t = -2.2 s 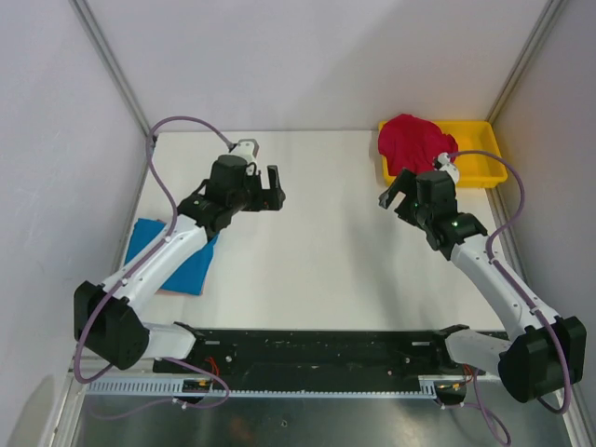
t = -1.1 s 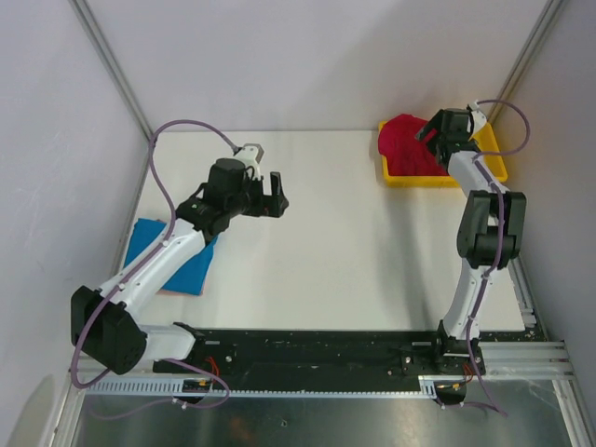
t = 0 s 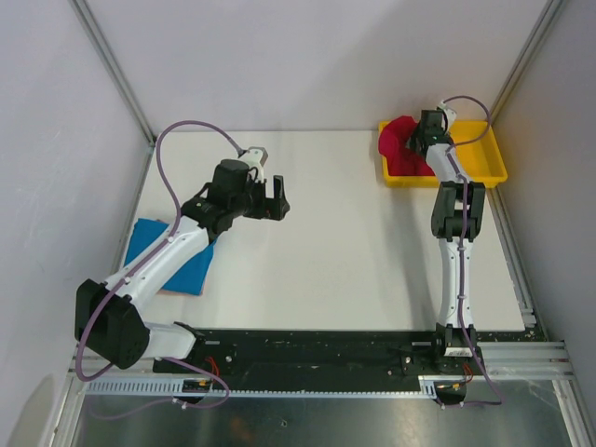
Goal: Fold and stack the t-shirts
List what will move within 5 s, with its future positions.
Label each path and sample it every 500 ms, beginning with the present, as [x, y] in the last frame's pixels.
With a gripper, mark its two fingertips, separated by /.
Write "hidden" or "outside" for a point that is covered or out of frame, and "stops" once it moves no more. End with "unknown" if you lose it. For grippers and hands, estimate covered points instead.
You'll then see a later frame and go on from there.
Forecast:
red t-shirt: [413, 146] [409, 144] [401, 122] [382, 121] [355, 188] [336, 233] [336, 233] [336, 233] [335, 230] [333, 223] [326, 224]
robot's left gripper: [259, 202]/[288, 206] [258, 203]/[287, 207] [257, 203]/[286, 207] [256, 202]/[286, 206] [259, 210]/[288, 213] [279, 236]/[306, 239] [301, 255]/[326, 258] [311, 277]/[329, 281] [317, 275]/[322, 276] [295, 223]/[295, 223] [280, 218]/[280, 218]
robot's right gripper: [414, 147]/[426, 153] [417, 149]/[417, 149] [414, 94]/[414, 94] [396, 78]/[396, 78] [352, 162]/[356, 163] [349, 201]/[374, 208] [371, 234]/[394, 242] [367, 238]/[387, 245] [367, 244]/[386, 251] [364, 242]/[379, 249] [349, 249]/[361, 253]

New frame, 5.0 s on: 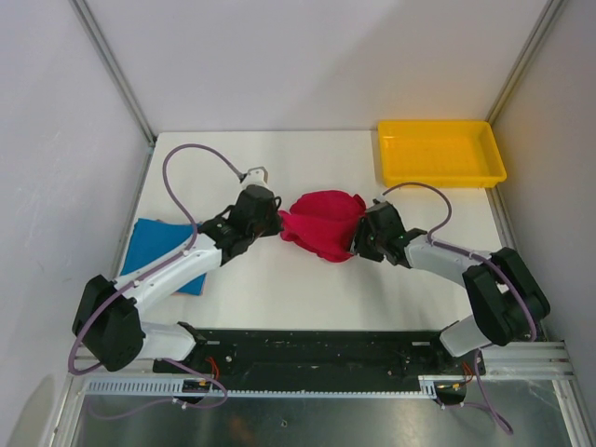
red t-shirt: [326, 224] [319, 221] [308, 200] [311, 193] [333, 233] [333, 233] [333, 233] [334, 233] [334, 231] [335, 226] [333, 225]
robot's left gripper: [280, 218]/[280, 218] [277, 218]/[277, 218] [252, 159]/[252, 159] [290, 148]/[291, 149] [288, 221]/[299, 221] [265, 257]/[277, 255] [258, 262]/[273, 258] [261, 258]/[275, 255] [266, 225]/[266, 225] [258, 199]/[258, 199] [254, 194]/[254, 194]
robot's right gripper: [348, 249]/[360, 253] [352, 240]/[353, 240] [360, 167]/[360, 167] [416, 174]/[416, 174] [395, 221]/[408, 227] [354, 254]/[363, 256] [343, 272]/[352, 272] [362, 258]/[362, 258] [383, 243]/[383, 243] [345, 268]/[357, 268] [353, 272]/[353, 272]

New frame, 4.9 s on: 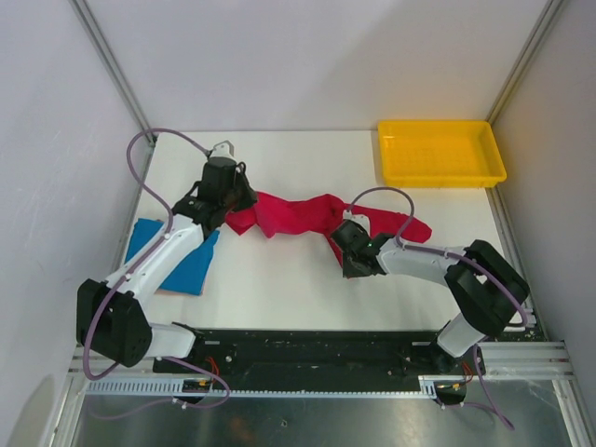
red t-shirt: [333, 225] [330, 224] [341, 229] [345, 231] [345, 231] [346, 231] [353, 231] [358, 233] [347, 238] [345, 238] [342, 238]
robot's left gripper: [254, 194]/[254, 194] [242, 195]/[242, 195] [262, 187]/[268, 185] [259, 220]/[268, 219] [277, 247]/[285, 246] [279, 240]/[279, 240] [250, 213]/[250, 213] [259, 238]/[259, 238] [250, 276]/[261, 273] [266, 278]/[274, 277] [270, 280]/[282, 278]
robot's right gripper: [349, 272]/[354, 272] [414, 233]/[414, 233] [453, 202]/[453, 202] [431, 211]/[431, 211] [431, 211]/[431, 211] [430, 211]/[430, 211] [455, 208]/[455, 208] [469, 206]/[469, 206] [464, 224]/[464, 224] [458, 227]/[458, 227] [452, 224]/[452, 224]

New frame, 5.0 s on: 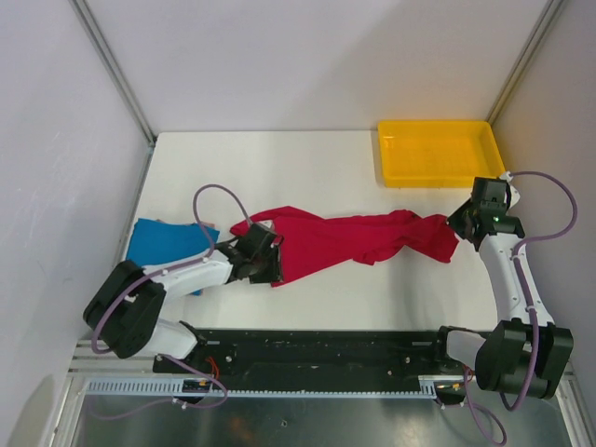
red t-shirt: [342, 238] [333, 214] [327, 198] [329, 198] [312, 149] [316, 75] [309, 168] [311, 210] [312, 217] stops
robot's left gripper: [271, 279]/[282, 278] [265, 223]/[265, 223] [200, 152]/[200, 152] [195, 155]/[195, 155] [201, 62]/[201, 62] [153, 49]/[153, 49] [211, 238]/[211, 238] [209, 252]/[209, 252] [210, 263]/[210, 263] stops
robot's right gripper: [452, 224]/[452, 224] [450, 206]/[450, 206] [466, 140]/[466, 140] [460, 128]/[460, 128] [411, 38]/[411, 38] [472, 38]/[472, 38] [409, 247]/[409, 247] [405, 282]/[405, 282] [401, 296]/[402, 297] [398, 256]/[408, 263] [403, 243]/[407, 246]

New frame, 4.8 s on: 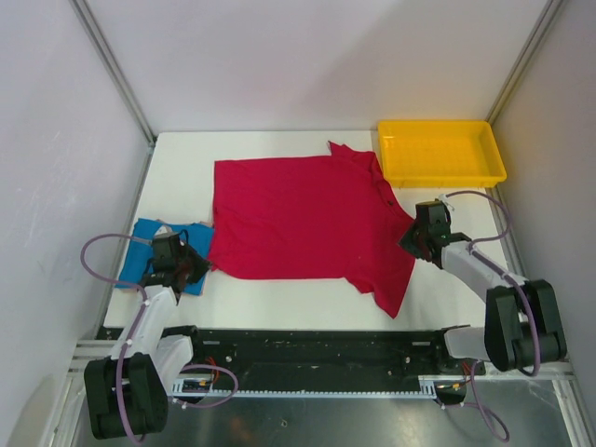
robot's left gripper: [210, 264]/[210, 264] [210, 264]/[210, 264] [217, 273]/[217, 273] [215, 270]/[222, 263] [215, 277]/[220, 272] [212, 278]/[217, 272] [212, 282]/[218, 275] [213, 284]/[220, 278] [217, 278]/[217, 278] [214, 276]/[214, 276] [214, 290]/[221, 281]
robot's right gripper: [400, 242]/[404, 246] [415, 246]/[418, 249] [434, 257]/[437, 261] [420, 251]/[429, 260] [415, 276]/[424, 284] [410, 300]/[418, 308] [418, 295]/[418, 295] [418, 283]/[418, 283] [421, 280]/[421, 280] stops

